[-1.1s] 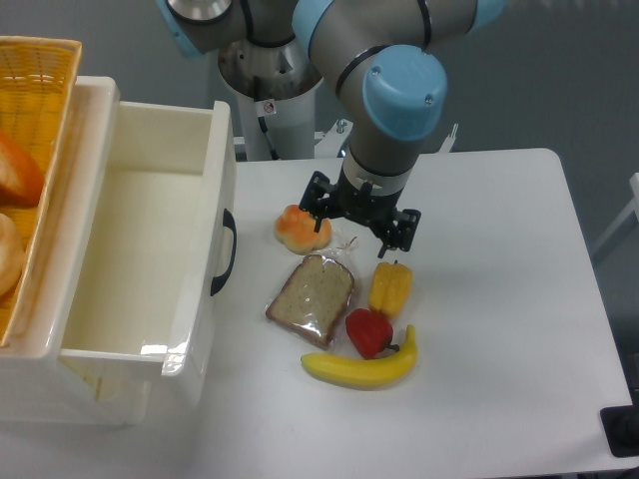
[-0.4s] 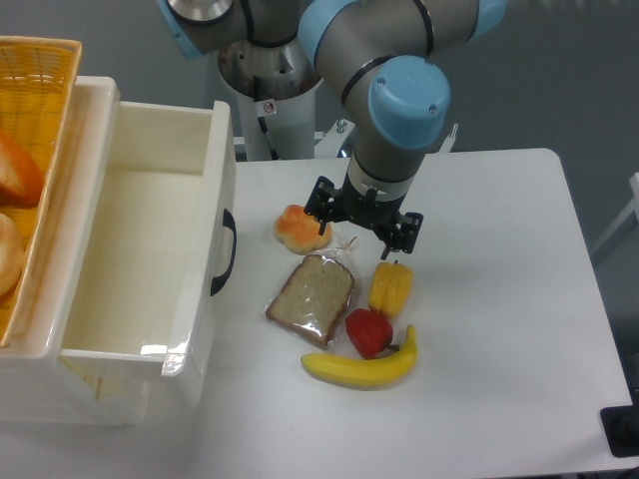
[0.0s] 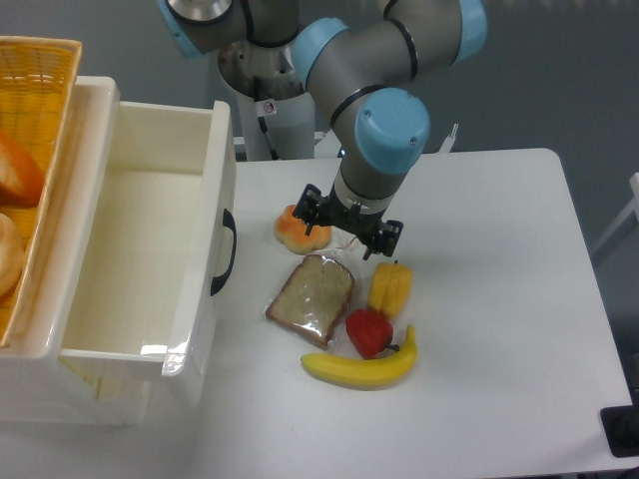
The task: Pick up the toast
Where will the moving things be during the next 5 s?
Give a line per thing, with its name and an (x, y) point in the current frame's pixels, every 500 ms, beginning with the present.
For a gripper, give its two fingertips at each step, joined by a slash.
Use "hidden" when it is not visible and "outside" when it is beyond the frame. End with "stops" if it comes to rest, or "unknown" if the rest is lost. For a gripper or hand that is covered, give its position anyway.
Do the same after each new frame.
gripper: (366, 254)/(313, 232) (346, 261)/(297, 237) (330, 261)/(284, 238) (330, 268)/(286, 244) (339, 262)/(295, 239) (351, 276)/(305, 254) (354, 299)/(308, 277) (359, 305)/(314, 284) stops

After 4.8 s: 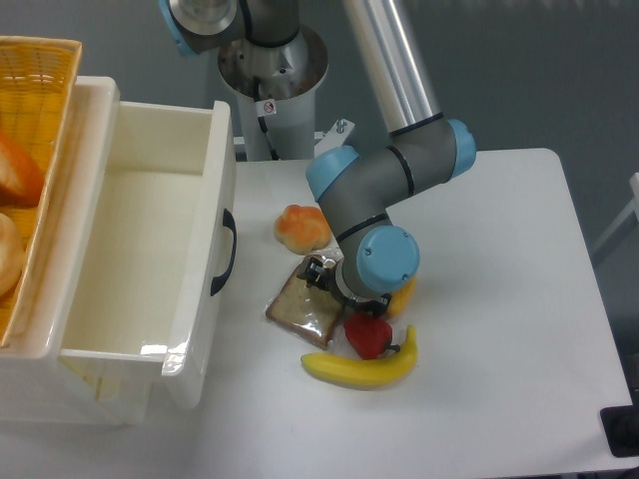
toast slice in clear wrap: (312, 299) (312, 299) (312, 299) (312, 299) (312, 299) (309, 300) (308, 301) (308, 303) (311, 305) (316, 306) (328, 300)
gripper: (357, 306)/(312, 284) (358, 308)/(313, 287) (357, 308)/(313, 288) (356, 307)/(311, 287) (355, 307)/(310, 287) (346, 305)/(314, 291) (343, 304)/(318, 293) (335, 302)/(329, 299) (340, 302)/(333, 299) (344, 294)/(337, 291) (354, 288)/(347, 285)

